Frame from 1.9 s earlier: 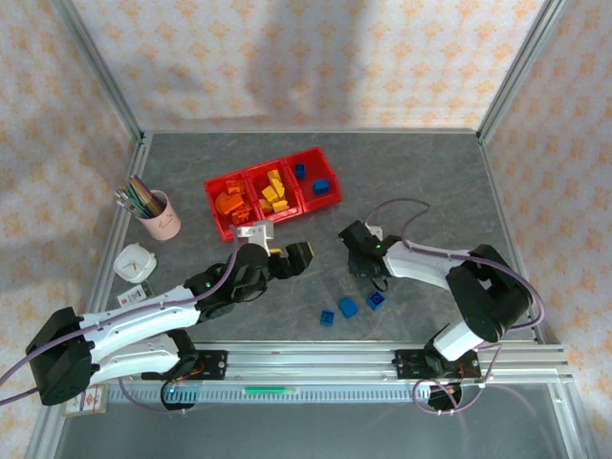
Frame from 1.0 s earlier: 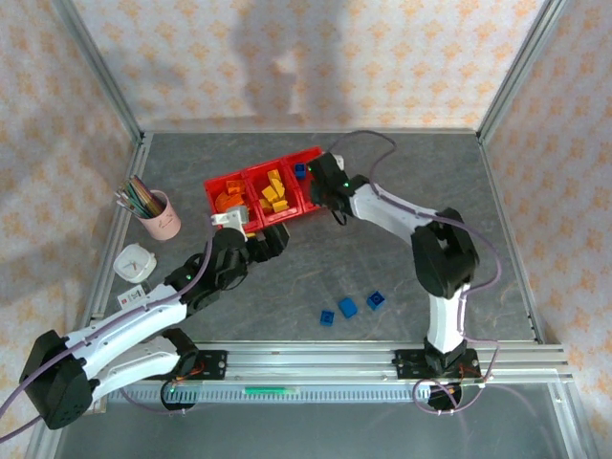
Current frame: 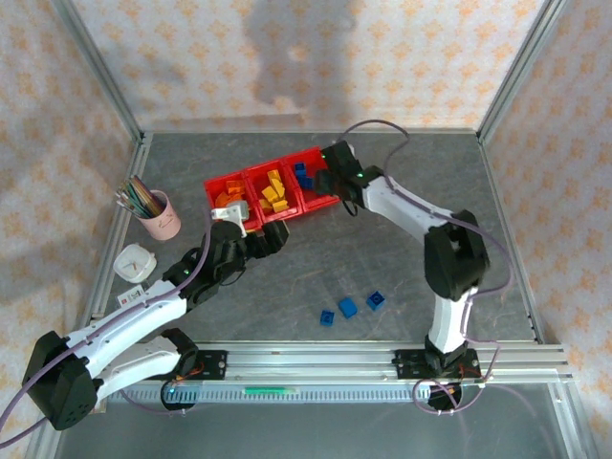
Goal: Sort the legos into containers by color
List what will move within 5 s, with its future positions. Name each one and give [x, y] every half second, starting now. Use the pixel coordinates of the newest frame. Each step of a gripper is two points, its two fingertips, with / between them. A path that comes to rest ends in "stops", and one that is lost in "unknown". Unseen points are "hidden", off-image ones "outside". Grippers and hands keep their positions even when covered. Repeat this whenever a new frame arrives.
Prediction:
blue lego brick: [375, 300] [375, 300] [375, 300] hidden hidden hidden hidden hidden [313, 169] stops
robot's left gripper: [255, 231]/[283, 224] [278, 253]/[306, 251] [289, 263]/[317, 261] [289, 262]/[317, 259] [289, 261]/[317, 259] [275, 245]/[303, 240] [256, 227]/[283, 219] [252, 226]/[280, 218] [260, 231]/[288, 225] [278, 254]/[306, 251] [277, 265]/[304, 262]
robot's right gripper: [322, 182]/[342, 183] [357, 247]/[383, 251] [365, 290]/[391, 299] [373, 298]/[390, 305] [373, 293]/[383, 297] [342, 233]/[352, 235] [311, 175]/[320, 177] [306, 162]/[324, 164] [327, 191]/[350, 193] [335, 256]/[361, 255] [335, 298]/[362, 296]

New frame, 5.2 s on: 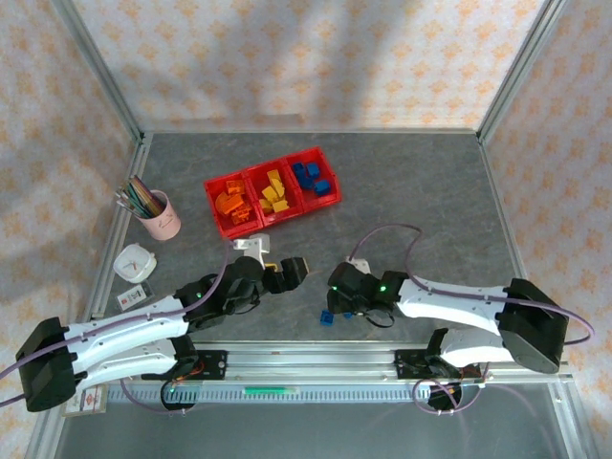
larger blue lego brick: [347, 307] [356, 313] hidden hidden [305, 176] stops
robot's left gripper: [276, 265]/[304, 262] [274, 264]/[302, 260] [273, 264]/[300, 260] [257, 240]/[286, 234] [249, 229]/[277, 221] [250, 229]/[279, 221] [254, 231]/[282, 224] [265, 255]/[293, 251] [258, 272]/[286, 266] stops
robot's right gripper: [335, 301]/[360, 300] [350, 304]/[368, 304] [353, 303]/[363, 302] [336, 220]/[346, 221] [313, 167]/[323, 168] [310, 171]/[329, 171] [319, 205]/[344, 204] [316, 272]/[344, 265] [313, 312]/[344, 307] [321, 315]/[343, 313] [330, 314]/[341, 313]

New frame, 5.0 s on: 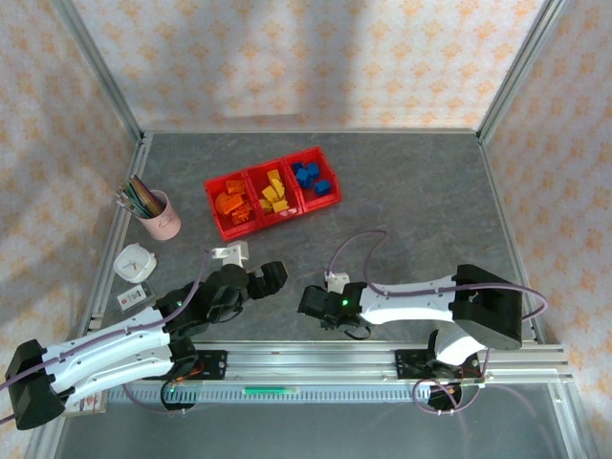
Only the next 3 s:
robot's left gripper: [254, 273]/[282, 266] [243, 259]/[273, 253] [232, 229]/[264, 221] [229, 220]/[259, 210] [207, 211]/[238, 198] [156, 229]/[188, 212] [170, 224]/[204, 216]
robot's right gripper: [330, 314]/[341, 313] [330, 268]/[341, 269] [320, 187]/[331, 188] [306, 171]/[326, 172] [344, 167]/[378, 173] [436, 216]/[465, 235] [417, 213]/[448, 223]

